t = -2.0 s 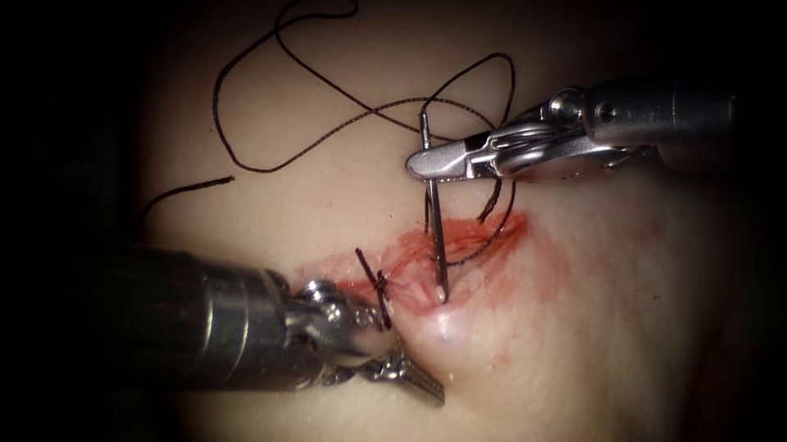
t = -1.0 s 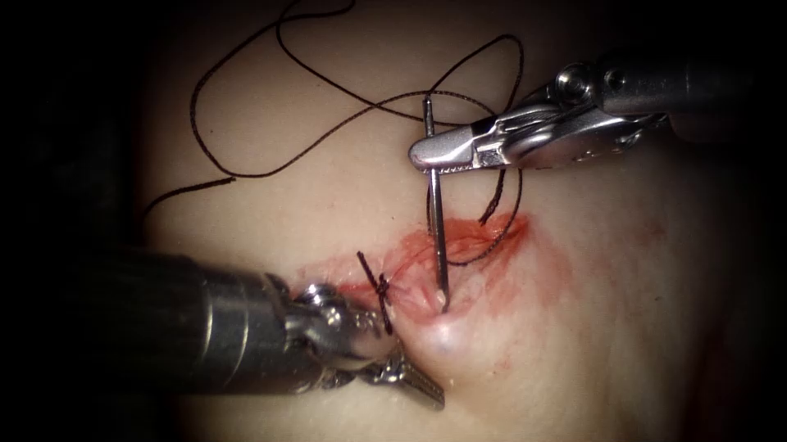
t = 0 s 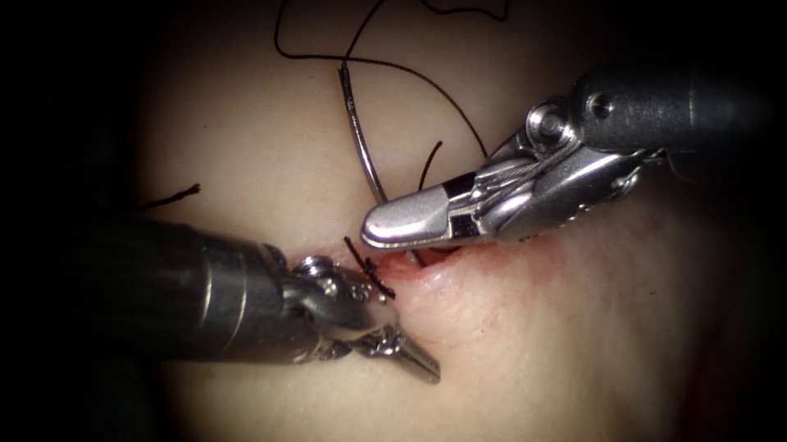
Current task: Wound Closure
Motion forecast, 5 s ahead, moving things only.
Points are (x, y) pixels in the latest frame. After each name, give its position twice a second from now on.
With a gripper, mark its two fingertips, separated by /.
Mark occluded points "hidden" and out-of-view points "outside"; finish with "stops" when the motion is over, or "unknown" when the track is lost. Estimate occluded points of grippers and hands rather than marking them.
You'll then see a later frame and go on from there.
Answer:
curved metal suture needle: (373, 177) (370, 173) (371, 173) (371, 173) (370, 172) (379, 171) (400, 169) (427, 169) (448, 171) (449, 182) (434, 190)
black suture thread: (403, 71) (412, 79) (412, 79) (412, 79) (412, 79) (416, 79) (425, 80) (439, 83) (451, 85) stops
right gripper: (363, 230)/(365, 237) (392, 128)/(392, 134) (360, 173)/(346, 152) (352, 154)/(344, 132) (344, 134)/(342, 112) (345, 118)/(346, 97) (359, 107)/(359, 91) (387, 97)/(385, 83) (415, 101)/(411, 90) (415, 109)/(413, 100) (394, 114)/(391, 106)

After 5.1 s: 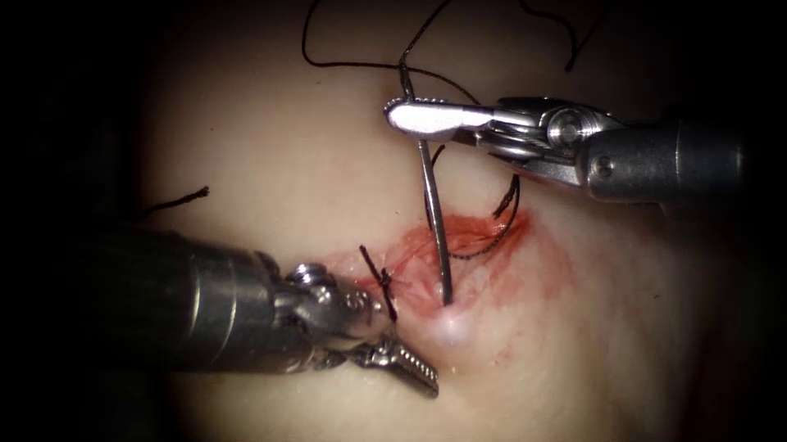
curved metal suture needle: (430, 192) (436, 208) (423, 213) (413, 216) (429, 221) (443, 226) (439, 229) (427, 230) (441, 235) (423, 233) (437, 238)
left gripper: (434, 394)/(435, 378) (432, 400)/(433, 385) (432, 403)/(433, 389) (433, 404)/(434, 391) (431, 405)/(433, 393) (430, 406)/(432, 394) stops
right gripper: (389, 115)/(386, 107) (393, 132)/(391, 125) (375, 139)/(374, 133) (360, 145)/(360, 138) (379, 150)/(379, 144) (395, 156)/(395, 151) (389, 161)/(389, 156) (373, 165)/(373, 160) (390, 170)/(389, 165) (368, 168)/(367, 163) (379, 175)/(379, 170)

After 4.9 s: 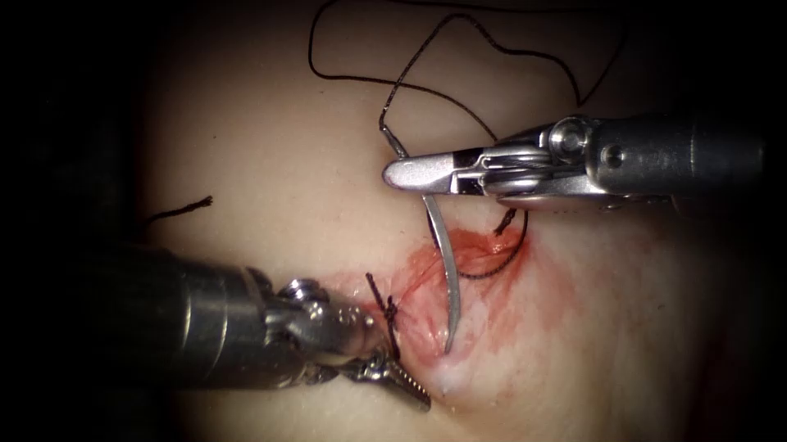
curved metal suture needle: (441, 239) (418, 233) (431, 240) (403, 240) (426, 244) (409, 242) (424, 259) (368, 296) (350, 236) (358, 190) (357, 188)
black suture thread: (453, 98) (451, 96) (451, 97) (451, 95) (452, 96) (453, 96) (441, 138) (385, 287) (348, 228) (338, 206) (338, 206)
left gripper: (425, 409)/(428, 398) (428, 409)/(430, 398) (427, 409)/(429, 399) (432, 409)/(434, 398) (430, 411)/(432, 400) (432, 409)/(435, 399) (426, 404)/(429, 394) (425, 382)/(428, 371) (428, 376)/(430, 361) (413, 367)/(414, 345) (385, 375)/(387, 338)
right gripper: (384, 177)/(384, 172) (363, 169)/(363, 163) (373, 178)/(373, 173) (346, 176)/(342, 167) (368, 179)/(366, 173) (352, 176)/(348, 167) (365, 200)/(365, 197) (319, 266)/(315, 264) (377, 203)/(362, 175) (474, 32)/(481, 21) (354, 190)/(376, 123)

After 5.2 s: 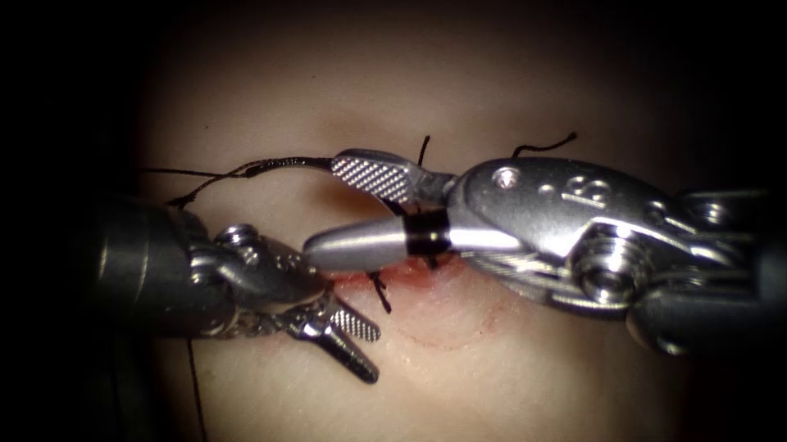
black suture thread: (338, 206) (338, 206) (338, 206) (338, 206) (344, 206) (348, 187) (348, 159) (346, 157) (342, 161) (334, 180) (347, 185)
left gripper: (374, 378)/(376, 335) (346, 384)/(353, 339) (344, 386)/(350, 339) (326, 398)/(337, 352) (328, 399)/(339, 355) (330, 401)/(341, 358) stops
right gripper: (306, 253)/(334, 165) (312, 169)/(342, 93) (252, 227)/(268, 150) (246, 204)/(248, 140) (261, 203)/(262, 145) (297, 139)/(301, 89) (311, 117)/(318, 58) (278, 216)/(281, 143) (289, 190)/(286, 144) (283, 175)/(282, 159) (288, 147)/(289, 128)

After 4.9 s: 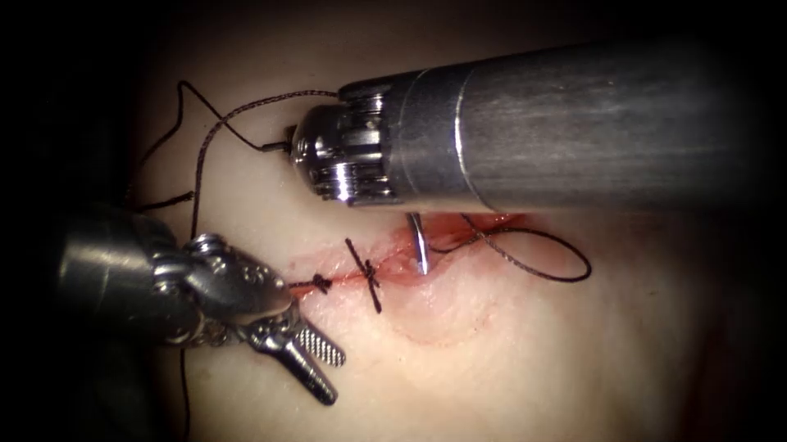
curved metal suture needle: (369, 178) (365, 182) (401, 194) (383, 180) (417, 191) (416, 193) (389, 185) (366, 179) (366, 179) (362, 177) (380, 144)
black suture thread: (342, 188) (369, 172) (396, 144) (416, 158) (434, 163) (437, 162) (440, 134) (443, 110) (443, 110) (443, 110) (459, 120)
left gripper: (332, 400)/(342, 361) (333, 399)/(343, 362) (336, 399)/(346, 363) (350, 398)/(359, 366) (377, 396)/(383, 368) (380, 397)/(385, 370) (376, 396)/(382, 366) (370, 394)/(378, 362) (359, 394)/(365, 363) stops
right gripper: (290, 152)/(289, 133) (280, 125)/(289, 108) (352, 125)/(355, 107) (353, 103)/(357, 90) (395, 117)/(399, 107) (405, 125)/(411, 113) (387, 131)/(405, 95) (371, 141)/(394, 88) (363, 172)/(366, 125) (324, 151)/(323, 110) (329, 103)/(329, 74)

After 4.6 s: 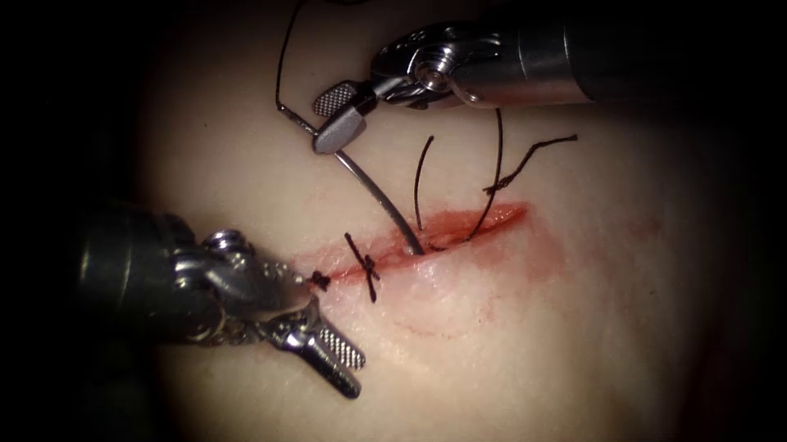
curved metal suture needle: (362, 177) (385, 136) (426, 107) (439, 142) (434, 145) (433, 145) (435, 145) (429, 139) (433, 143) (436, 140) (430, 145)
black suture thread: (443, 110) (463, 122) (484, 137) (497, 139) stops
left gripper: (354, 394)/(362, 365) (355, 391)/(362, 364) (360, 388)/(368, 365) (391, 379)/(398, 365) (423, 350)/(427, 337) (440, 333)/(443, 321) (443, 337)/(445, 324) (449, 332)/(451, 320) stops
right gripper: (316, 147)/(315, 107) (332, 92)/(332, 65) (385, 34)/(387, 19) (424, 73)/(422, 50) (429, 73)/(430, 46) (430, 71)/(432, 45) (427, 72)/(428, 47) (422, 63)/(425, 38) (424, 70)/(426, 45) (427, 64)/(429, 38) (421, 70)/(423, 44)

